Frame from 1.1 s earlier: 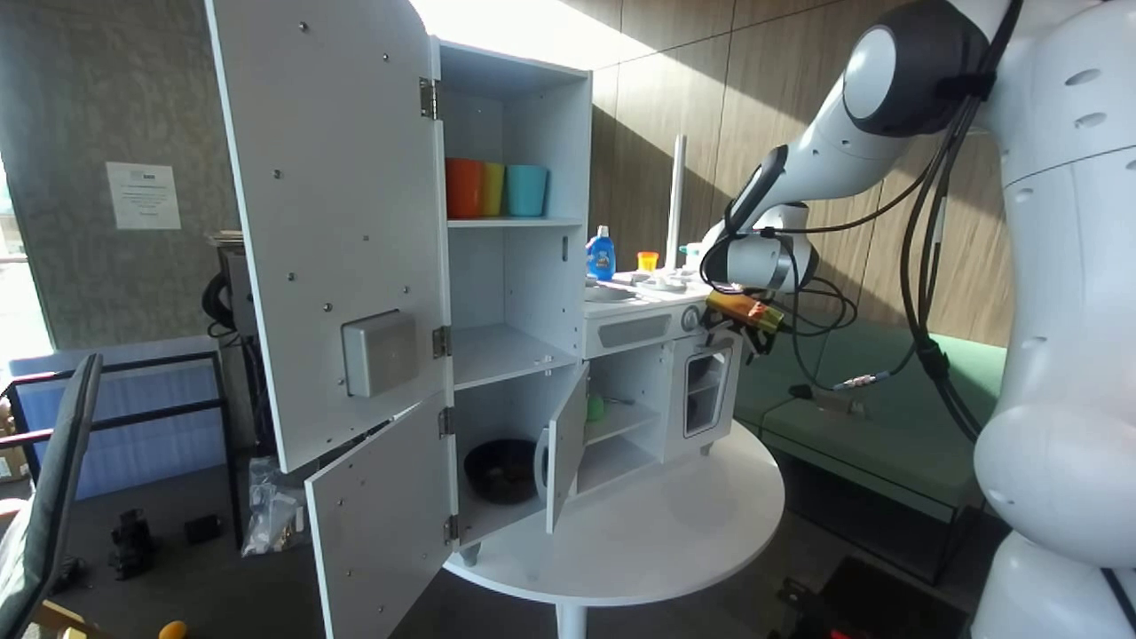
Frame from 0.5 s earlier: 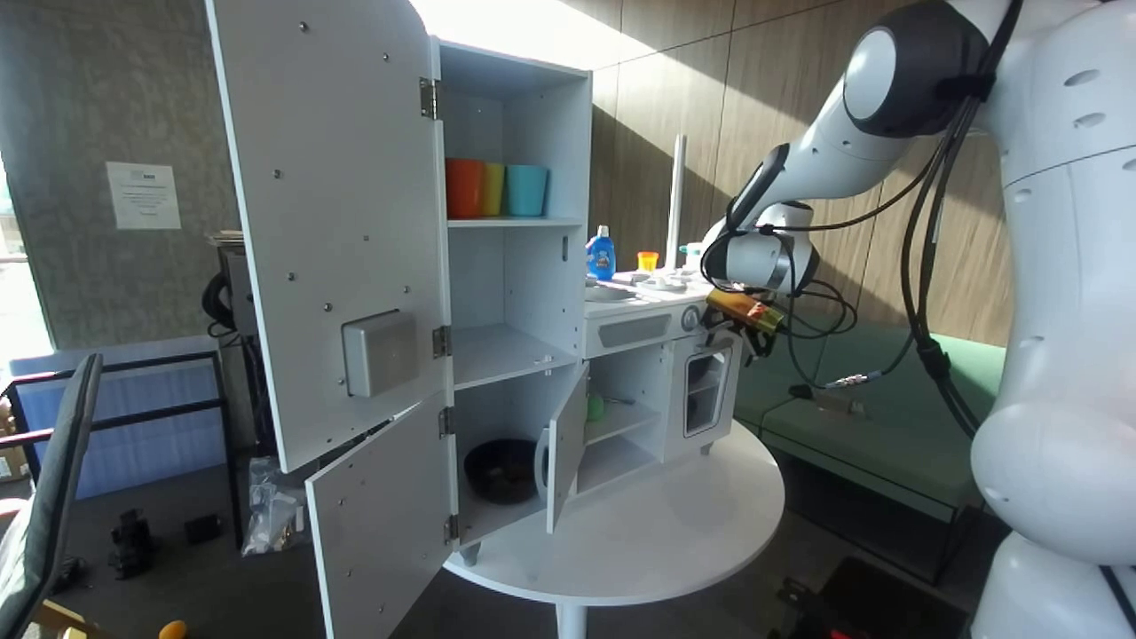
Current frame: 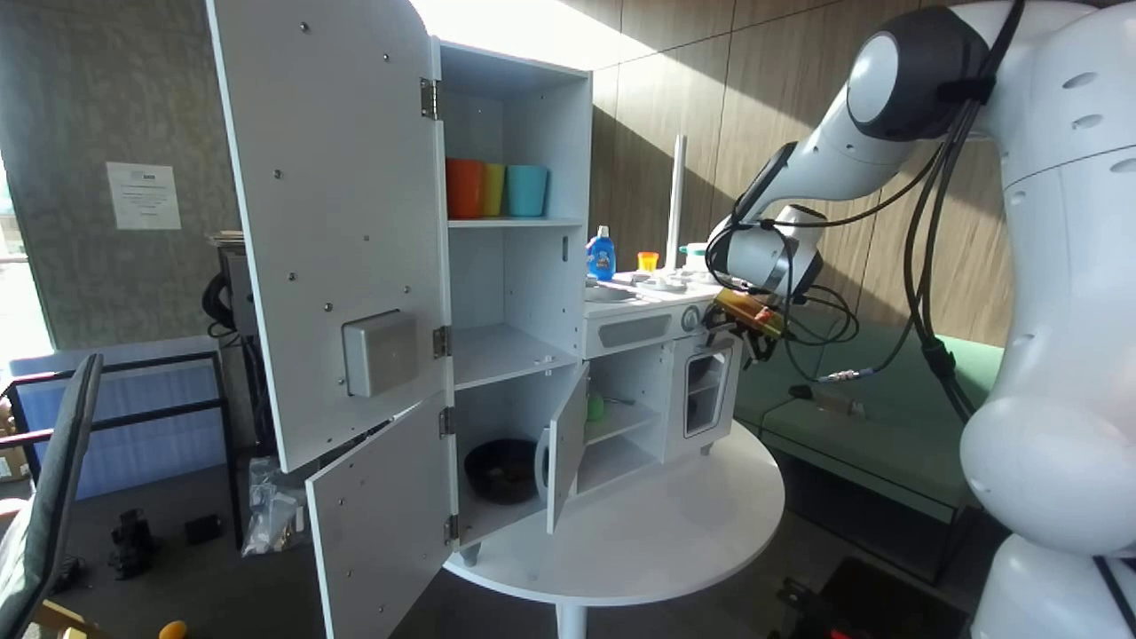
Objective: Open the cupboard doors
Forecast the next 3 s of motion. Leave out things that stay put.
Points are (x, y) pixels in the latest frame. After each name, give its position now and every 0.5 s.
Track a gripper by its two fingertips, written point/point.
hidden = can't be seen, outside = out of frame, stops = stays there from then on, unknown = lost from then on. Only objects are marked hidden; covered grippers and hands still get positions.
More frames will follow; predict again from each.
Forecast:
white toy oven door with window: (706, 392) (716, 397) (726, 401) (736, 405) (755, 403) (774, 401) (773, 403)
gripper: (746, 367)/(711, 346) (747, 368)/(713, 347) (753, 370)/(717, 351) (792, 368)/(752, 354) (817, 351)/(777, 339) (823, 329)/(781, 319) (839, 328)/(794, 329)

